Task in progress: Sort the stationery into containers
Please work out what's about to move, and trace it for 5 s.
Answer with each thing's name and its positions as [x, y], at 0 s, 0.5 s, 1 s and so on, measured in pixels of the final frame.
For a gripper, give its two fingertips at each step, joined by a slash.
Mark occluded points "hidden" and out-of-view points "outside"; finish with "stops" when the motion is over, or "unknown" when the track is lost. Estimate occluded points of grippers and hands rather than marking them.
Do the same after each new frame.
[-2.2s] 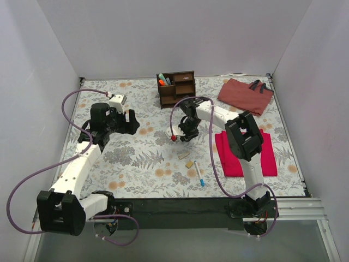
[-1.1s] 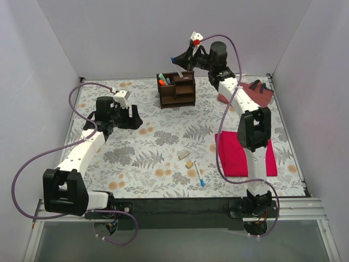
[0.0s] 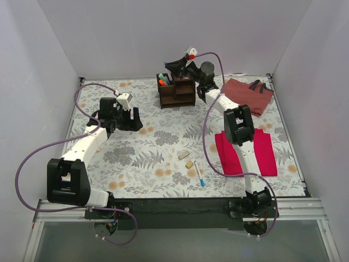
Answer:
white marker with dark blue cap: [168, 74] [169, 79] stops
white marker with light blue cap: [199, 174] [199, 174] [199, 174] [199, 174] [199, 174] [199, 173] [200, 173] [205, 162] [214, 111] [191, 75] [173, 54]
robot's left gripper: [130, 124]/[142, 125] [130, 122]/[142, 123] [142, 113]/[153, 120] [189, 138]/[183, 153] [202, 165]/[197, 170] [206, 176]/[201, 180] [206, 181]/[202, 184] [206, 180]/[203, 182] [226, 111]/[225, 114] [176, 43]/[178, 45] [173, 44]/[175, 45]
robot's right gripper: [166, 65]/[167, 64] [167, 76]/[172, 71] [187, 75]/[192, 66] [235, 105]/[245, 101] [253, 112]/[263, 110] [258, 115]/[268, 113] [264, 117]/[273, 115] [265, 117]/[274, 115] [271, 109]/[281, 107] [269, 112]/[278, 113] [271, 111]/[279, 112]

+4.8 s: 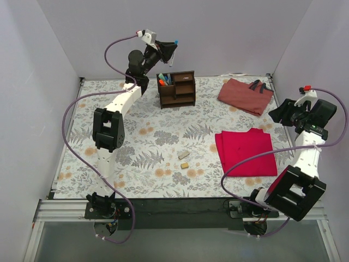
white marker with light blue cap: [173, 54] [171, 59] [168, 66] [169, 67] [172, 70] [175, 72] [177, 75] [179, 74] [179, 75] stops
robot's left gripper: [174, 43]/[176, 44] [171, 54]/[173, 55] [170, 60]/[172, 61] [171, 53]/[173, 54] [175, 61]/[177, 62] [179, 66]/[180, 67] [184, 68]/[186, 69] [183, 65]/[185, 65] [183, 66]/[185, 66] stops
robot's right gripper: [270, 112]/[278, 113] [269, 113]/[277, 113] [266, 114]/[274, 114] [263, 114]/[271, 115] [241, 100]/[248, 98] [215, 77]/[216, 77] [183, 89]/[183, 89] [170, 103]/[170, 103] [170, 90]/[170, 90] [170, 90]/[170, 90] [169, 84]/[169, 84]

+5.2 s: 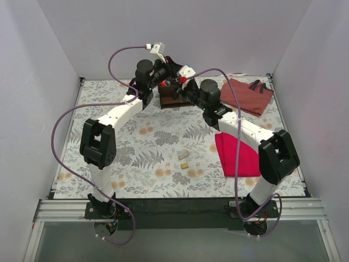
white marker with light blue cap: [181, 76] [181, 75] [179, 73] [170, 65] [171, 67] [169, 74] [167, 79] stops
robot's left gripper: [185, 67]/[187, 67] [184, 66]/[186, 66] [182, 63]/[184, 63] [171, 55]/[173, 56] [173, 57]/[175, 58] [170, 66]/[172, 67] [165, 60]/[175, 64] [163, 78]/[173, 92] [157, 135]/[168, 144] [136, 134]/[150, 136] [132, 132]/[146, 134]
robot's right gripper: [171, 84]/[171, 84] [175, 84]/[175, 84] [175, 86]/[175, 86] [184, 95]/[190, 89] [191, 101]/[196, 95] [192, 103]/[198, 98] [193, 104]/[199, 98] [208, 111]/[215, 104] [206, 152]/[205, 142] [193, 157]/[188, 146] [190, 157]/[185, 147]

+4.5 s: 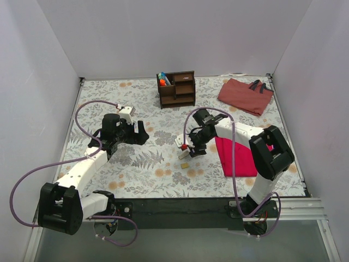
long beige eraser: [184, 155] [184, 155] [183, 154] hidden [189, 97] [192, 98] [191, 97] [191, 96] hidden hidden [189, 97]
robot's left gripper: [135, 133]/[149, 136] [132, 132]/[146, 134] [133, 131]/[147, 132] [136, 122]/[150, 123] [132, 120]/[146, 121] [130, 120]/[144, 120] [130, 121]/[144, 121] stops
robot's right gripper: [192, 157]/[187, 147] [189, 156]/[184, 147] [186, 153]/[186, 152] [190, 129]/[190, 129] [192, 100]/[192, 100] [196, 100]/[196, 100] [194, 102]/[194, 102] [193, 97]/[193, 97] [190, 97]/[190, 97] [187, 103]/[196, 103] [185, 147]/[189, 139]

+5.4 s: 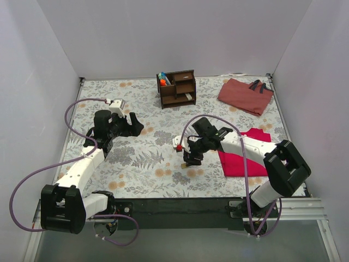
small yellow eraser: [184, 165] [184, 165] [184, 165] [184, 165] [183, 161] [178, 134] [182, 102] [184, 95] [184, 97] [185, 96] hidden
robot's right gripper: [186, 166]/[184, 156] [186, 169]/[183, 159] [187, 169]/[184, 160] [188, 169]/[185, 162] [187, 167]/[186, 164] [177, 131]/[178, 128] [184, 105]/[186, 104] [185, 99]/[188, 98] [185, 100]/[188, 99] [185, 99]/[188, 98] [181, 98]/[184, 98]

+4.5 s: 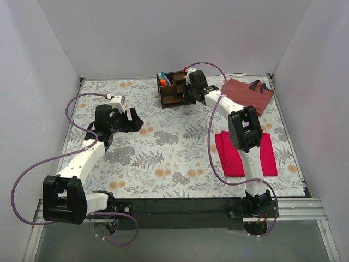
white marker with dark blue cap: [166, 81] [166, 81] [166, 81] [166, 81] [166, 81] [164, 81] [159, 82] [151, 84] [144, 85] stops
white marker with light blue cap: [167, 80] [167, 80] [167, 80] [167, 80] [167, 80] [165, 80] [160, 81] [152, 83] [145, 84] stops
long beige eraser: hidden hidden hidden [189, 96] [189, 96] [188, 96] [183, 97] [176, 98] [169, 100] stops
small yellow eraser: [185, 96] hidden hidden [184, 97] [184, 97] [182, 97] [177, 97] [169, 99] [162, 101] stops
brown wooden desk organizer: [177, 89] [177, 89] [177, 89] [177, 89] [177, 89] [175, 89] [170, 90] [163, 92] [156, 93] stops
robot's left gripper: [129, 121]/[143, 122] [129, 121]/[143, 122] [129, 121]/[143, 122] [136, 112]/[146, 112] [147, 99]/[148, 99] [150, 95]/[151, 95] [152, 97]/[153, 97] [139, 100]/[140, 100] [122, 110]/[133, 109] [116, 115]/[128, 113] [116, 115]/[128, 113]
robot's right gripper: [185, 99]/[188, 98] [181, 99]/[184, 98] [179, 101]/[189, 98] [188, 96]/[198, 93] [212, 86]/[212, 86] [195, 89]/[195, 89] [187, 90]/[187, 90] [174, 94]/[174, 94] [175, 88]/[181, 85] [174, 80]/[178, 70] [173, 85]/[176, 75]

